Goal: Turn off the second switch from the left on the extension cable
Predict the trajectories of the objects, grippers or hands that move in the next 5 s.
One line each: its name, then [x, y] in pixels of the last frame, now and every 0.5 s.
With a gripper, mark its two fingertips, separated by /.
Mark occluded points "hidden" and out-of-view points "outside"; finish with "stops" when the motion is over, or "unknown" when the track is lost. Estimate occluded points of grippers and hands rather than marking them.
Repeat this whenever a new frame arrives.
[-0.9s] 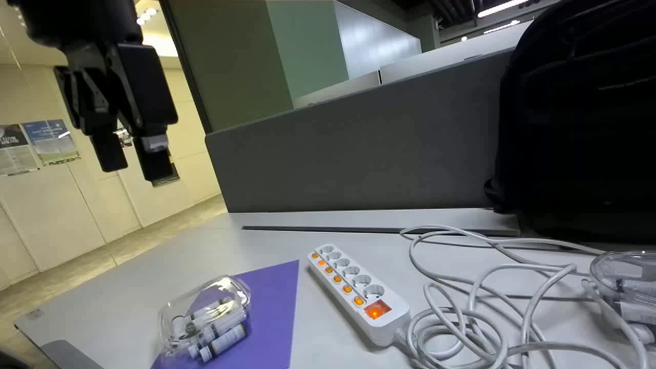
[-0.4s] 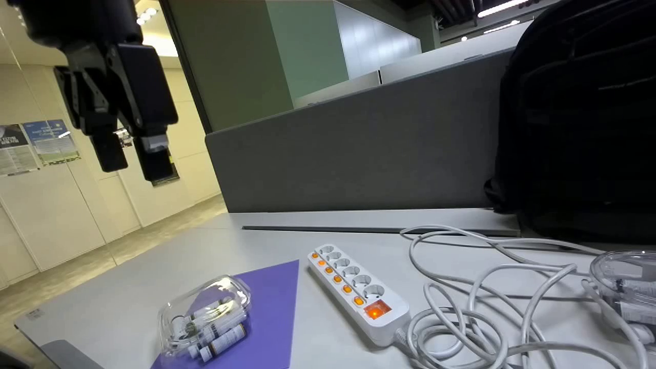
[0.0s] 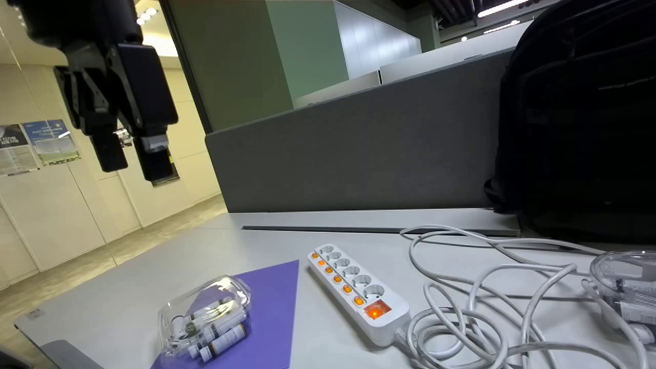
gripper: [161, 176]/[119, 169] [214, 158]/[170, 156] [307, 171]/[262, 171] [320, 215]/[300, 211] [318, 219]/[317, 219] [325, 230]/[325, 230] [325, 232]/[324, 232] [328, 235]/[328, 235] [325, 241]/[324, 241] [323, 252]/[323, 252] [325, 253]/[325, 253]

